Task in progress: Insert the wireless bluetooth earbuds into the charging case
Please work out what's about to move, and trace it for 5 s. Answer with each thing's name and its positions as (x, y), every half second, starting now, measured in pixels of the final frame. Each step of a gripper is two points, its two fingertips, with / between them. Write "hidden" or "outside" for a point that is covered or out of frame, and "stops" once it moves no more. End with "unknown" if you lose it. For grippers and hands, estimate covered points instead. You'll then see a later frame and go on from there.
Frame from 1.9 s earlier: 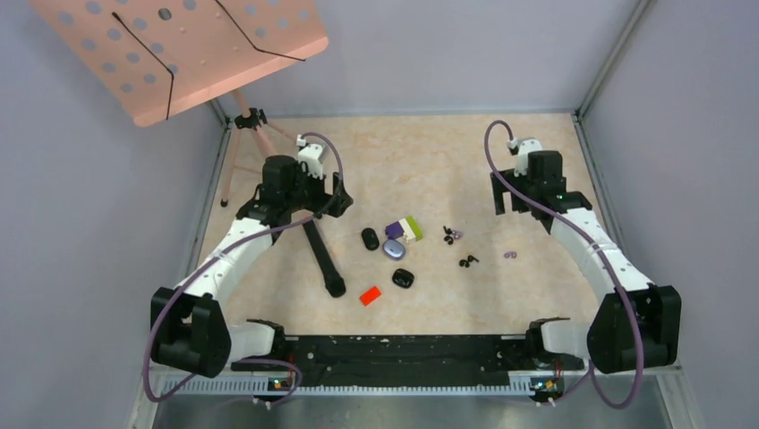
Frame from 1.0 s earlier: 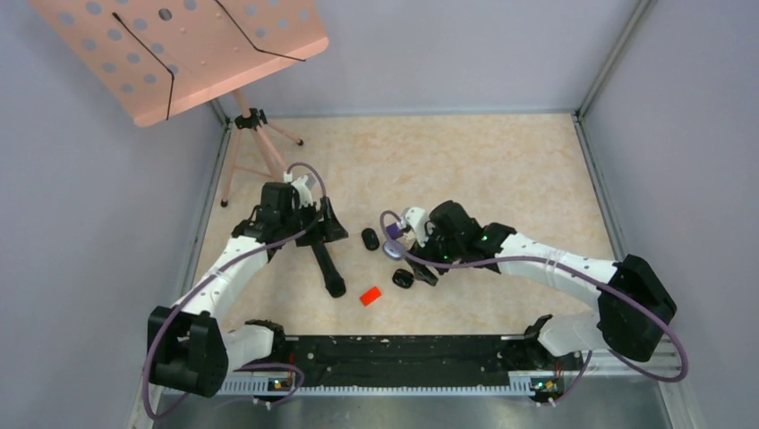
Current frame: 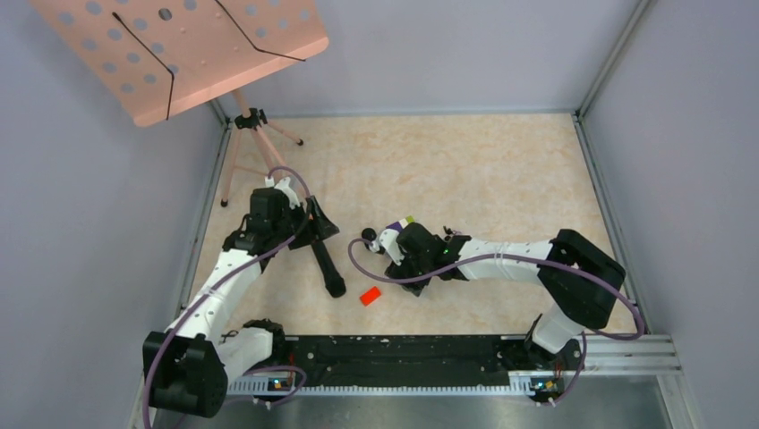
black charging case: hidden hidden (406, 181) (399, 175) (394, 170) (394, 178) (395, 185) (398, 185) (400, 184) stops
robot's left gripper: (316, 237)/(337, 230) (326, 225)/(346, 225) (364, 176)/(376, 194) (383, 163)/(392, 184) (390, 169)/(394, 180) (393, 175)/(395, 181) (396, 185)/(398, 192) (402, 185)/(403, 194) (403, 182)/(404, 191) stops
robot's right gripper: (405, 286)/(413, 269) (409, 255)/(415, 241) (415, 202)/(421, 187) (400, 181)/(406, 165) (397, 178)/(403, 163) (403, 193)/(411, 161) (415, 178)/(421, 151) (411, 192)/(412, 178) (409, 186)/(409, 183) stops

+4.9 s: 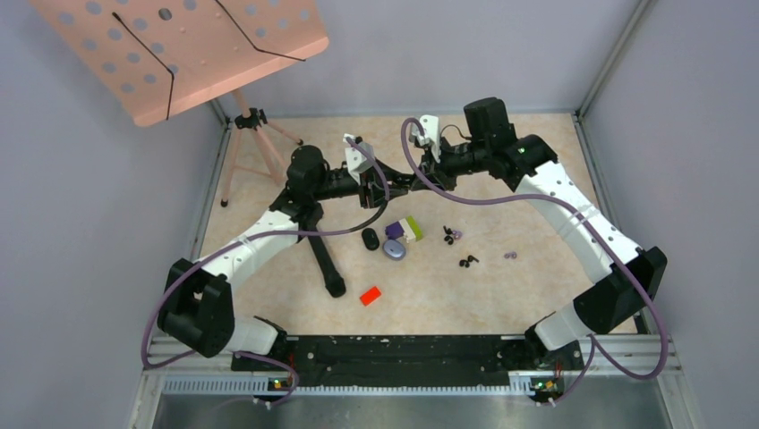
robot's right gripper: (411, 184)/(412, 180) (411, 184)/(412, 180) (410, 187)/(412, 177) (407, 181)/(409, 174) (408, 165)/(411, 157) (419, 153)/(423, 144) (415, 175)/(419, 164) (411, 179)/(412, 175) (409, 181)/(411, 171) (410, 188)/(411, 177) (410, 184)/(411, 179)

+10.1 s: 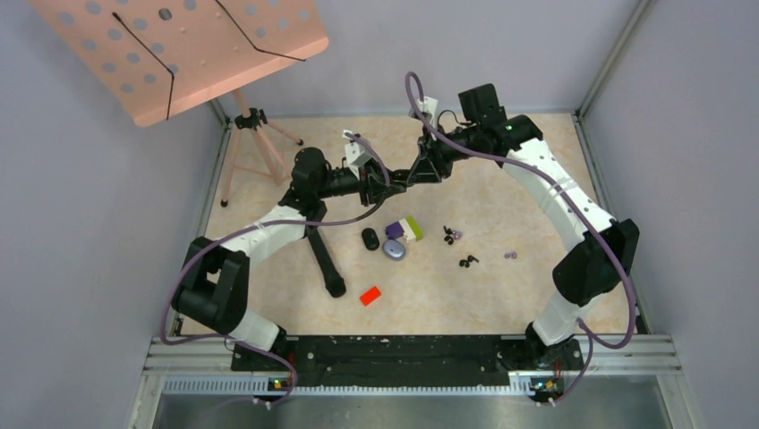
black charging case: (400, 178) (404, 178) (403, 177) (387, 177) (377, 178) (373, 179) (371, 178) (370, 178) (370, 178) (370, 178) (379, 175)
black earbud: (472, 258) (472, 258) (472, 258) (472, 258) (472, 258) (472, 258) (472, 258) (472, 258) (471, 256) (470, 248) (431, 169)
robot's left gripper: (405, 181)/(407, 188) (407, 184)/(409, 191) (404, 182)/(406, 188) (386, 186)/(389, 192) (376, 187)/(379, 192) (372, 186)/(376, 191) (372, 186)/(375, 190) (371, 185)/(375, 189) (371, 185)/(375, 189) (371, 186)/(375, 190) (381, 183)/(384, 188)
robot's right gripper: (408, 179)/(410, 173) (407, 169)/(410, 162) (422, 150)/(429, 140) (462, 236)/(465, 231) (469, 250)/(471, 244) (467, 258)/(469, 252) (469, 260)/(470, 255) (470, 259)/(472, 254) (471, 259)/(472, 254) (469, 249)/(470, 248) (432, 160)/(433, 159)

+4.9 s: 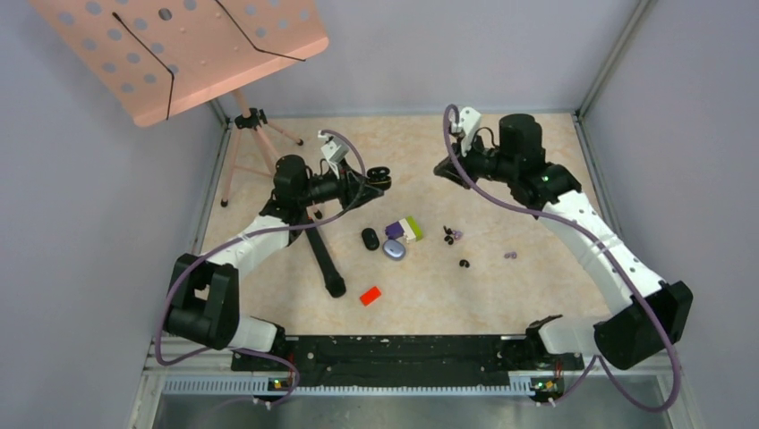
black charging case: (378, 178) (380, 157) (382, 153) (382, 153) (382, 152) (382, 152) (382, 152) (382, 150) (382, 152) (383, 160) (382, 160)
black earbud: (435, 172) (404, 149) (396, 139) (392, 143) (387, 147) (385, 148) (385, 151) (384, 152) (384, 153) (385, 161) (384, 161)
robot's left gripper: (380, 186)/(383, 190) (384, 162)/(387, 167) (385, 162)/(387, 168) (386, 161)/(388, 166) (386, 161)/(388, 166) (386, 161)/(388, 166) (386, 162)/(388, 167) (386, 160)/(388, 166) (386, 161)/(388, 166) (387, 168)/(388, 175) (386, 169)/(388, 176)
robot's right gripper: (437, 168)/(438, 167) (401, 143)/(403, 141) (400, 133)/(401, 132) (394, 140)/(395, 138) (389, 144)/(390, 143) (388, 146)/(389, 145) (386, 152)/(391, 146) (383, 159)/(392, 146) (388, 158)/(403, 138) (392, 164)/(407, 144) (391, 165)/(405, 147)

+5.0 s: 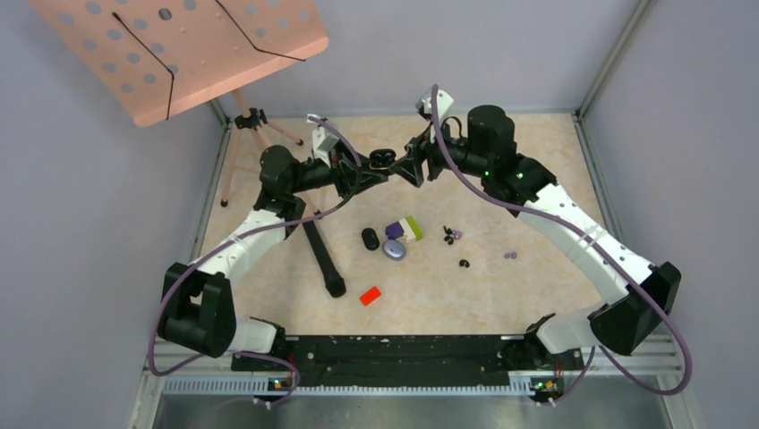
black charging case: (382, 160) (381, 160) (380, 160) (366, 158) (359, 156) (353, 154) (352, 154) (350, 153) (350, 153) (356, 157) (376, 157)
black earbud: (384, 161) (384, 161) (382, 161) (369, 159) (361, 157) (356, 155) (354, 155) (353, 154) (352, 154) (359, 158) (378, 159)
black earbud: (447, 230) (447, 230) (447, 230) (447, 230) (447, 230) (447, 230) (447, 230) (447, 230) (447, 229) (424, 189) (403, 155)
robot's left gripper: (386, 169)/(388, 175) (386, 170)/(388, 177) (384, 169)/(386, 174) (369, 167)/(372, 170) (362, 165)/(365, 167) (357, 163)/(360, 165) (355, 163)/(359, 165) (354, 163)/(357, 165) (353, 162)/(357, 164) (355, 163)/(359, 166) (382, 165)/(384, 170)
robot's right gripper: (391, 164)/(405, 147) (384, 168)/(397, 152) (429, 168)/(439, 155) (458, 237)/(462, 232) (449, 235)/(449, 227) (448, 235)/(445, 225) (449, 236)/(446, 229) (450, 234)/(447, 228) (448, 232)/(447, 228) (429, 202)/(429, 199) (400, 144)/(401, 144)

